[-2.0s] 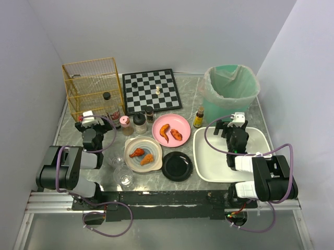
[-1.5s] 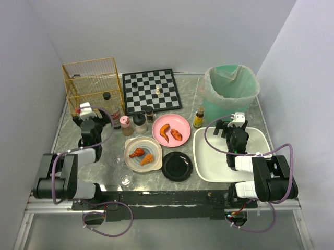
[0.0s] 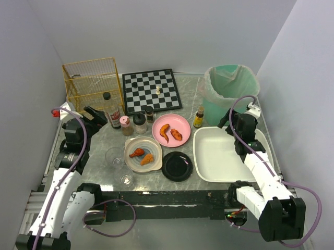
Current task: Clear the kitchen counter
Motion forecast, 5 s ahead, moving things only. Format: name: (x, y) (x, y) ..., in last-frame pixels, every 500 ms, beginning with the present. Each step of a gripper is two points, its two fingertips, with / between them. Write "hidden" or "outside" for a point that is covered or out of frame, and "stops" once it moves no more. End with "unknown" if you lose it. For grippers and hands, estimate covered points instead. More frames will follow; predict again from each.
clear glass tumbler: (115, 158) (115, 158) (115, 158) (115, 158) (115, 158) (115, 158) (115, 158) (115, 158) (115, 158) (118, 152) (128, 129)
robot's left gripper: (88, 123)/(102, 112) (88, 126)/(104, 117) (93, 128)/(109, 121) (93, 130)/(110, 123) (98, 136)/(112, 129) (102, 148)/(115, 141) (116, 148)/(129, 143) (118, 153)/(130, 149) (120, 152)/(125, 150) (119, 147)/(119, 147) (129, 126)/(129, 126)
robot's right gripper: (222, 119)/(238, 127) (219, 122)/(236, 129) (187, 135)/(204, 133) (144, 155)/(160, 147) (148, 150)/(165, 147) (155, 149)/(172, 147) (164, 147)/(180, 147) (168, 144)/(184, 145) (169, 144)/(185, 144) (169, 144)/(185, 145) (172, 136)/(186, 134)

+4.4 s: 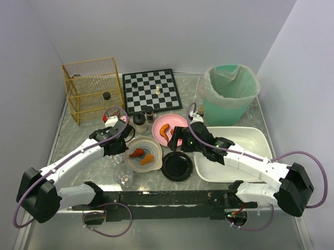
clear glass tumbler: (116, 156) (126, 133) (146, 122) (161, 122) (165, 125) (168, 128) (171, 128) (175, 128) (201, 118) hidden (213, 156)
robot's left gripper: (120, 150)/(120, 150) (126, 129)/(126, 129) (152, 122)/(152, 122) (160, 123)/(160, 123) (161, 128)/(161, 128) (163, 130)/(163, 130) (166, 131)/(166, 131) (168, 128)/(169, 135) (158, 126)/(168, 130) (153, 126)/(166, 129) (151, 125)/(164, 127)
robot's right gripper: (168, 144)/(185, 145) (170, 139)/(185, 138) (176, 134)/(184, 129) (177, 134)/(183, 129) (176, 135)/(180, 130) (173, 136)/(174, 131) (174, 135)/(174, 131) (174, 135)/(176, 132) (202, 122)/(215, 125) (210, 137)/(226, 140) (205, 155)/(220, 156)

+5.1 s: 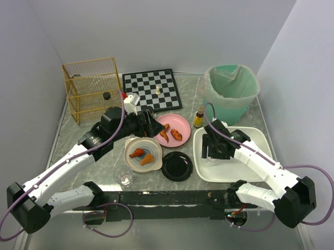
clear glass tumbler: (213, 156) (211, 163) stops
clear glass tumbler: (124, 176) (124, 176) (124, 176) (124, 176) (124, 176) (124, 176) (124, 176) (124, 176) (124, 174) (136, 151) (154, 139)
robot's left gripper: (151, 125)/(164, 127) (152, 124)/(165, 126) (152, 125)/(165, 127) (149, 126)/(163, 128) (134, 131)/(152, 130) (126, 159)/(142, 158) (126, 171)/(142, 170) (124, 176)/(138, 176) (131, 175)/(132, 175) (141, 150)/(142, 150) (156, 141)/(157, 141)
robot's right gripper: (204, 157)/(219, 157) (206, 162)/(221, 163) (205, 166)/(221, 166) (204, 165)/(224, 165) (209, 144)/(230, 149) (209, 141)/(228, 146) (208, 139)/(228, 145) (207, 139)/(227, 144) (206, 139)/(226, 144) (205, 138)/(224, 142) (189, 137)/(202, 135)

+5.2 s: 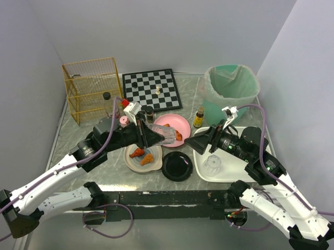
clear glass tumbler: (162, 134) (171, 139) (173, 140) (174, 139) (183, 132) (206, 122) (209, 138) (208, 143) stops
robot's left gripper: (164, 137)/(164, 137) (169, 143)/(169, 143) (170, 144)/(170, 145) (171, 143)/(171, 144) (166, 131)/(172, 138) (148, 129)/(159, 131) (146, 130)/(158, 132) (145, 130)/(157, 131) (145, 130)/(157, 132) (142, 131)/(156, 132) (138, 135)/(152, 135)
robot's right gripper: (183, 139)/(193, 134) (179, 141)/(187, 136) (177, 143)/(181, 137) (176, 143)/(178, 137) (183, 135)/(191, 133) (204, 128)/(220, 129) (202, 138)/(218, 136) (201, 143)/(216, 141) (200, 144)/(217, 142) (202, 139)/(221, 137) (196, 129)/(214, 129)

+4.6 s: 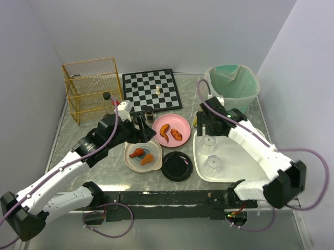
robot's left gripper: (141, 132)/(155, 132) (137, 135)/(152, 135) (137, 149)/(149, 149) (142, 159)/(155, 161) (139, 154)/(153, 155) (125, 149)/(138, 144) (120, 155)/(132, 148) (120, 160)/(128, 155) (125, 157)/(126, 157) (126, 157)/(126, 157) (127, 161)/(127, 161)
robot's right gripper: (202, 133)/(222, 133) (189, 132)/(207, 131) (169, 148)/(185, 144) (171, 144)/(187, 141) (170, 145)/(186, 143) (161, 148)/(172, 147) (159, 151)/(168, 151) (158, 151)/(165, 152) (156, 151)/(163, 151) stops

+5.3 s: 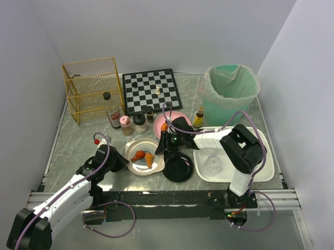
cream plate with handles: (145, 157) (145, 157) (146, 156) (146, 155) (145, 147) (160, 125) (181, 82) (219, 73) (239, 79) (244, 80) (244, 76)
red chicken drumstick: (138, 156) (139, 155) (139, 155) (139, 153) (142, 144) (158, 121) (180, 78) (220, 68) (238, 75) (234, 78) (234, 74)
orange fried drumstick: (149, 160) (149, 160) (150, 159) (149, 158) (148, 151) (163, 131) (182, 88) (217, 76) (234, 82) stops
robot's left gripper: (128, 162)/(128, 162) (128, 162)/(128, 162) (129, 161)/(129, 160) (128, 160)/(129, 160) (124, 150)/(134, 145) (119, 134)/(129, 128) (118, 134)/(129, 129) (119, 135)/(130, 130) (121, 135)/(132, 129) (123, 135)/(133, 130) (124, 136)/(134, 131)
robot's right gripper: (155, 153)/(160, 154) (155, 153)/(160, 154) (154, 153)/(158, 153) (154, 151)/(157, 152) (154, 144)/(157, 145) (168, 129)/(171, 130) (192, 86)/(194, 89) (229, 78)/(231, 82) (247, 85)/(249, 90) (253, 84)/(256, 87) (247, 77)/(251, 80)

